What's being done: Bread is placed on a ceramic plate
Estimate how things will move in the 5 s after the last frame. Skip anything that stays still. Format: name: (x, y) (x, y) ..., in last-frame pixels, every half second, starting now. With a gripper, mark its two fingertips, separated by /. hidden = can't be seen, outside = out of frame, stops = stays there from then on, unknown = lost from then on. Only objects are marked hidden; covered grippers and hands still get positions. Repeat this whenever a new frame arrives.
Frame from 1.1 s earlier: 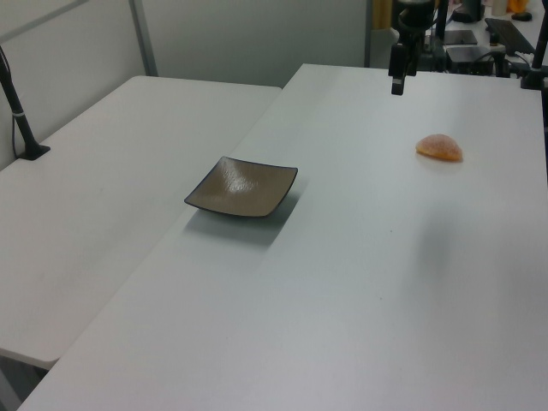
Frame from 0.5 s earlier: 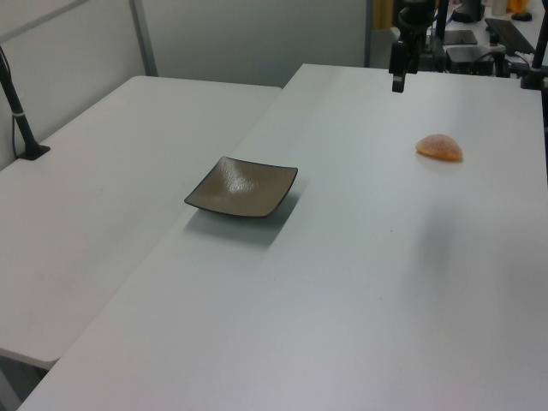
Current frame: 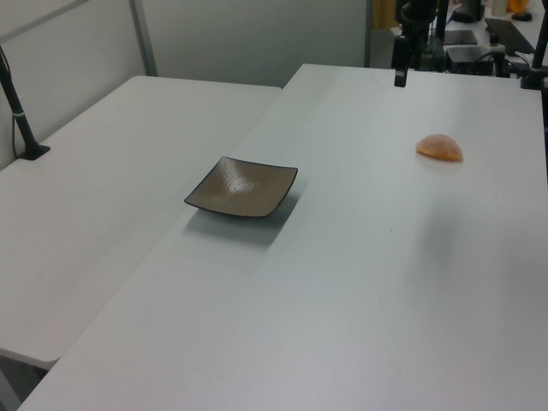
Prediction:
bread roll: (439, 147) (439, 147) (439, 147) (439, 147) (439, 147) (439, 147) (438, 146) (414, 120) (354, 101) (292, 116) (264, 158)
gripper: (413, 70)/(399, 86) (431, 53)/(420, 70) (459, 63)/(448, 81) (457, 105)/(446, 123) (449, 125)/(438, 143) (449, 136)/(439, 154) (445, 144)/(441, 151) (424, 121)/(420, 127) (364, 97)/(359, 102) (299, 116)/(292, 120) (273, 159)/(264, 162)

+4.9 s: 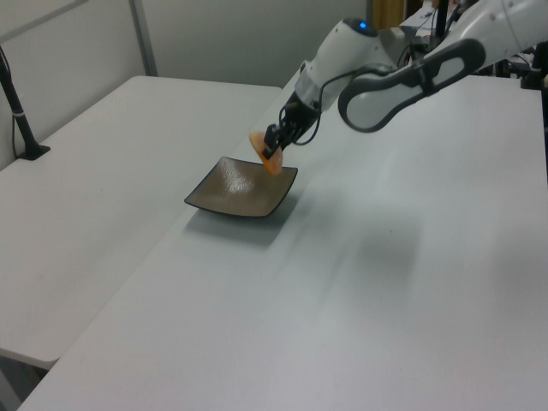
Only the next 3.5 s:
bread roll: (267, 153) (251, 176) (239, 186) (235, 189) stops
gripper: (276, 152)/(267, 155) (269, 179)/(250, 185) (269, 168)/(245, 175) (288, 135)/(262, 142) (325, 109)/(302, 121) (387, 81)/(372, 98) (419, 69)/(406, 86) (416, 77)/(402, 92)

